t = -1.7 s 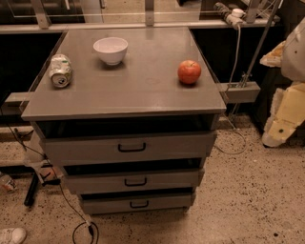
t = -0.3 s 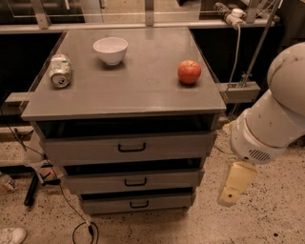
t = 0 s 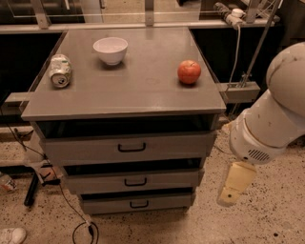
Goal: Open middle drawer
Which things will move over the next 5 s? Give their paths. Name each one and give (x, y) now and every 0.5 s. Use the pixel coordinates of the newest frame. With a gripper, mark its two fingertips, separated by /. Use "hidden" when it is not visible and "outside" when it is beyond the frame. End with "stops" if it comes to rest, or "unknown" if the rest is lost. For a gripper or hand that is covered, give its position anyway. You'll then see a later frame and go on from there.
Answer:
robot gripper: (224, 203)/(224, 128) (202, 219)/(206, 149) (185, 225)/(193, 162) (170, 227)/(183, 170) (159, 223)/(174, 174) (150, 218)/(166, 175) (147, 217)/(164, 175) (145, 216)/(162, 177) (145, 210)/(163, 176) (148, 204)/(166, 173) (150, 196)/(168, 167)

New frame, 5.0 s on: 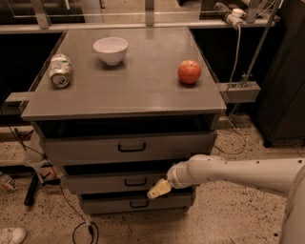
gray drawer with black handle: (134, 176) (134, 176) (134, 177) (134, 179) (134, 181) (134, 183) (134, 183) (134, 182) (134, 181) stops
robot gripper: (150, 196)/(168, 167) (148, 194)/(166, 168) (148, 196)/(166, 170) (148, 200)/(166, 173) (148, 204)/(166, 177) (149, 210)/(169, 182) (150, 218)/(170, 187) (148, 220)/(169, 186) (143, 214)/(166, 177) (139, 211)/(159, 177) (135, 206)/(154, 176)

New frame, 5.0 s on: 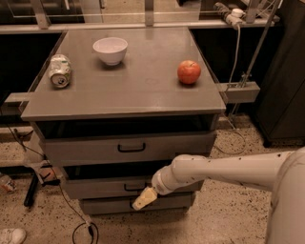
robot gripper: (135, 206)/(154, 176) (135, 205)/(153, 176) (136, 206)/(153, 177) (137, 209)/(155, 179) (138, 211)/(156, 182) (138, 211)/(156, 181) (138, 211)/(156, 181) (139, 213)/(157, 183) (140, 214)/(158, 185) (139, 210)/(158, 182) (139, 210)/(158, 182)

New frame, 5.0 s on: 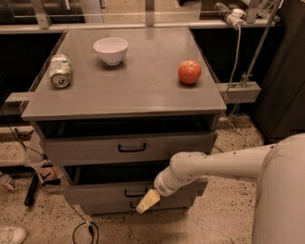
gray drawer with black handle: (134, 183) (134, 182) (134, 181) (134, 181) (134, 181) (134, 182) (134, 184) (134, 186) (134, 188) (134, 188) (134, 191)
robot gripper: (139, 210)/(158, 182) (142, 204)/(161, 176) (142, 203)/(162, 174) (144, 203)/(161, 177) (145, 205)/(162, 179) (147, 207)/(163, 180) (149, 210)/(166, 183) (151, 213)/(168, 187) (150, 213)/(167, 187) (151, 212)/(168, 188) (155, 218)/(172, 193)

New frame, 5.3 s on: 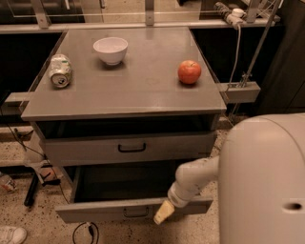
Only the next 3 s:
gray drawer with black handle: (134, 192) (134, 198) (135, 202) stops
robot gripper: (157, 222)/(174, 196) (160, 228)/(178, 203) (165, 237)/(185, 210) (168, 240)/(188, 212) (167, 241)/(187, 213) (169, 238)/(190, 211) (173, 234)/(195, 207)

